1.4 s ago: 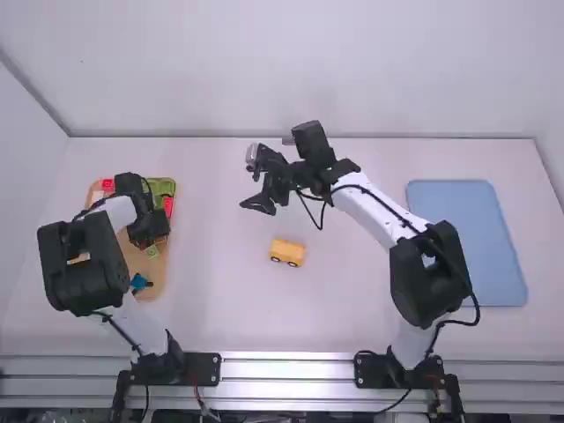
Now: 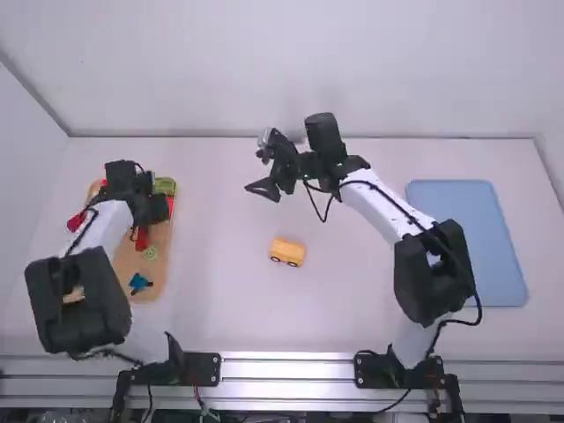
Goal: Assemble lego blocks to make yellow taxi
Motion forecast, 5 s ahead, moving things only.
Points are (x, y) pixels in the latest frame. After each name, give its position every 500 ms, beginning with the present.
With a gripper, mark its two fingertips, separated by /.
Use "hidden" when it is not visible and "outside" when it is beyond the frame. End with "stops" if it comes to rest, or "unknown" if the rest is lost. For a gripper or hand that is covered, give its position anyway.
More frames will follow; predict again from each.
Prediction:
small yellow block: hidden hidden (253, 196) (253, 194) (256, 182) (264, 211) hidden (250, 242) (255, 249) stops
robot's left gripper: (156, 216)/(166, 213) (244, 186)/(250, 194) (255, 194)/(259, 204) (257, 195)/(260, 205) (253, 192)/(265, 220) (213, 210)/(243, 218) (146, 214)/(189, 209) (126, 235)/(170, 225) (131, 232)/(173, 223) (137, 228)/(179, 221) (203, 210)/(236, 228)
robot's right gripper: (246, 187)/(255, 155) (249, 202)/(248, 170) (256, 207)/(249, 181) (250, 201)/(247, 191) (251, 184)/(249, 174) (256, 197)/(262, 191) (249, 221)/(254, 213) (237, 247)/(240, 239) (233, 251)/(243, 221) (237, 205)/(251, 173) (272, 227)/(295, 197)

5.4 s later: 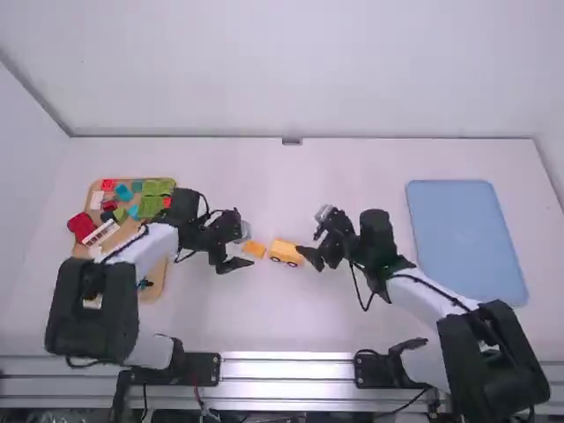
robot's left gripper: (248, 229)/(252, 263) (255, 225)/(255, 259) (255, 231)/(254, 263) (254, 239)/(252, 261) (254, 244)/(253, 263) (255, 248)/(256, 257) (255, 251)/(256, 260) (255, 251)/(256, 260) (255, 252)/(256, 261) (249, 253)/(251, 262) (247, 249)/(250, 258)
robot's right gripper: (296, 246)/(315, 218) (298, 249)/(316, 222) (285, 261)/(299, 231) (287, 258)/(299, 229) (286, 259)/(298, 230) (287, 264)/(299, 235) (291, 270)/(303, 241) (284, 270)/(294, 240) (281, 267)/(287, 239) (288, 267)/(293, 238) (290, 264)/(291, 235)

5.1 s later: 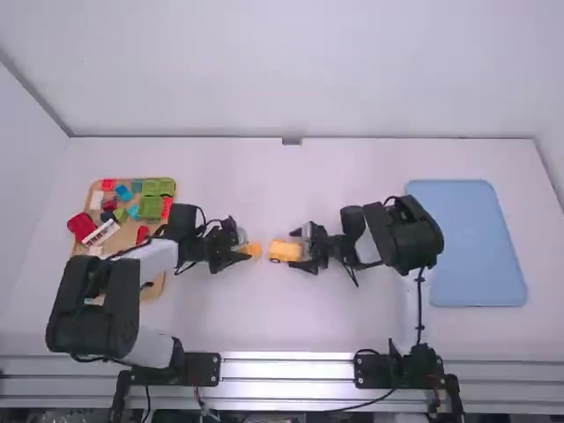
yellow toy car base: (286, 251) (289, 256) (292, 260) (294, 263) (293, 259) (293, 260) (293, 260) (294, 260) (295, 259) (293, 259) (319, 240)
small yellow block: (251, 250) (264, 251) (276, 252) (287, 252) (288, 255) (287, 253) (288, 255) (293, 256) (293, 256) (292, 256) (317, 235)
robot's left gripper: (247, 247)/(250, 256) (260, 242)/(262, 252) (275, 250)/(275, 260) (285, 250)/(285, 260) (285, 251)/(286, 260) (284, 248)/(285, 258) (286, 251)/(287, 260) (290, 251)/(291, 261) (291, 251)/(292, 261) (290, 248)/(291, 262) (244, 219)/(256, 247)
robot's right gripper: (288, 263)/(290, 234) (283, 260)/(283, 243) (290, 271)/(289, 253) (291, 272)/(290, 254) (287, 267)/(286, 249) (288, 269)/(287, 251) (288, 269)/(287, 251) (289, 268)/(288, 251) stops

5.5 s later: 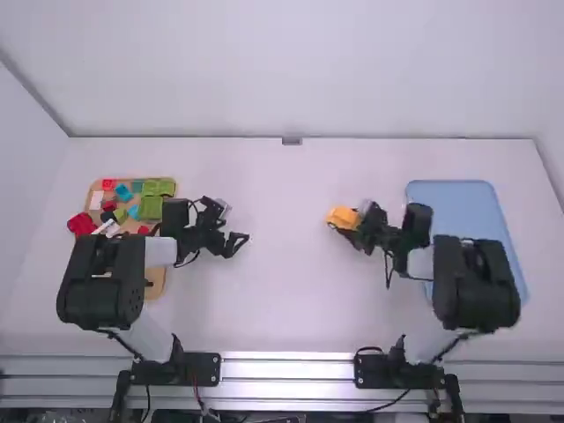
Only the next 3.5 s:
yellow toy car base: (345, 220) (426, 222) (457, 228) (456, 234) (455, 236) hidden hidden (455, 233)
small yellow block: (343, 215) (423, 216) hidden hidden hidden hidden hidden hidden
robot's left gripper: (227, 222)/(248, 237) (225, 217)/(247, 233) (226, 219)/(248, 234) (225, 219)/(247, 233) (207, 202)/(239, 218) (181, 193)/(221, 214) (164, 218)/(194, 222) (175, 241)/(188, 242)
robot's right gripper: (341, 226)/(351, 211) (440, 224)/(462, 222) (450, 220)/(471, 222) (439, 227)/(475, 232) (422, 202)/(461, 211) (382, 187)/(421, 193) (397, 192)/(429, 193) (405, 216)/(421, 216)

